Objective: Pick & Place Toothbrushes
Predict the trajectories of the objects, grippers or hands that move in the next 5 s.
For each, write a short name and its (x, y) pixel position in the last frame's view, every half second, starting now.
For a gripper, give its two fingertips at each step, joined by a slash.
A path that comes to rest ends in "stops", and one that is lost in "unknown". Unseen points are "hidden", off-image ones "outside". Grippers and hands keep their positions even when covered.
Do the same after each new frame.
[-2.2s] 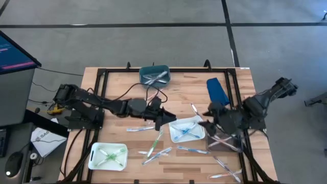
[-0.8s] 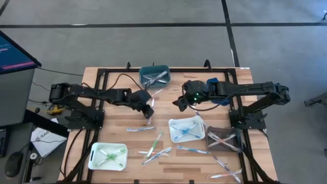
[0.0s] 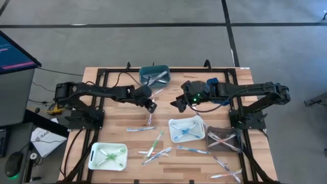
purple and white toothbrush: (151, 111) (151, 111) (153, 111) (156, 111) (157, 111) (157, 111) (153, 114) (152, 115) (151, 116) (151, 118) (150, 119)
robot's left gripper: (153, 104)/(153, 104) (146, 114)/(146, 114) (147, 119)/(147, 120) (158, 119)/(158, 120) (160, 110)/(160, 110) (158, 102)/(160, 105) (152, 107)/(153, 110) (153, 111)/(153, 112) (154, 113)/(152, 120) (152, 117)/(151, 123) (151, 119)/(151, 119)

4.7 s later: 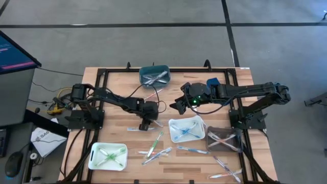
purple and white toothbrush: (152, 119) (149, 120) hidden hidden (155, 73) (155, 75) (155, 77) stops
robot's left gripper: (152, 119)/(151, 123) (150, 119)/(150, 119) (152, 99)/(152, 99) (153, 71)/(153, 71) (156, 75)/(156, 75) (156, 79)/(156, 79) (156, 79)/(156, 80) (156, 76)/(156, 79) (156, 75)/(156, 80) (156, 73)/(156, 80) (157, 76)/(157, 77)

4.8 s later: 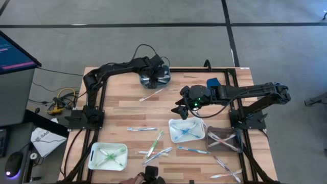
robot's left gripper: (157, 76)/(157, 79) (150, 84)/(150, 84) (146, 82)/(146, 82) (146, 78)/(146, 78) (154, 76)/(154, 76) (162, 75)/(162, 75) (162, 77)/(162, 77) (163, 76)/(163, 76) (162, 79)/(162, 79) (160, 76)/(160, 76) (160, 68)/(160, 68)

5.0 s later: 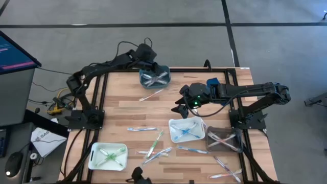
robot's left gripper: (160, 68)/(160, 68) (157, 84)/(157, 84) (154, 101)/(154, 101) (156, 109)/(156, 109) (156, 115)/(156, 115) (156, 121)/(156, 121) (156, 124)/(156, 124) stops
robot's right gripper: (171, 110)/(175, 103) (171, 110)/(175, 105) (173, 122)/(176, 116) (186, 153)/(186, 145) (193, 171)/(193, 160) (191, 168)/(195, 159) (185, 154)/(194, 151) (191, 150)/(195, 149) (194, 146)/(194, 145) (194, 144)/(194, 144) (187, 149)/(187, 149)

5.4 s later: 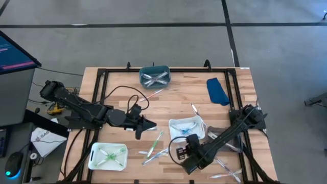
robot's right gripper: (188, 147)/(188, 147) (189, 147)/(189, 147) (190, 147)/(190, 147) (190, 148)/(190, 148) (189, 149)/(189, 149) (190, 152)/(190, 152) (190, 147)/(190, 147) (189, 149)/(189, 149) (188, 157)/(188, 157) (185, 162)/(185, 162) (187, 165)/(187, 162)

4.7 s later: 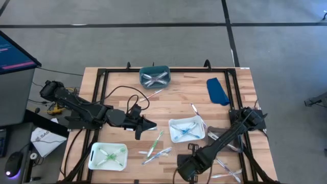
robot's right gripper: (188, 164)/(188, 163) (186, 163)/(185, 157) (187, 164)/(188, 157) (187, 164)/(188, 158) (187, 164)/(188, 158) (186, 166)/(187, 160) (187, 163)/(187, 163) (188, 161)/(188, 161) (177, 135)/(177, 135) (175, 122)/(175, 122) (180, 128)/(180, 128)

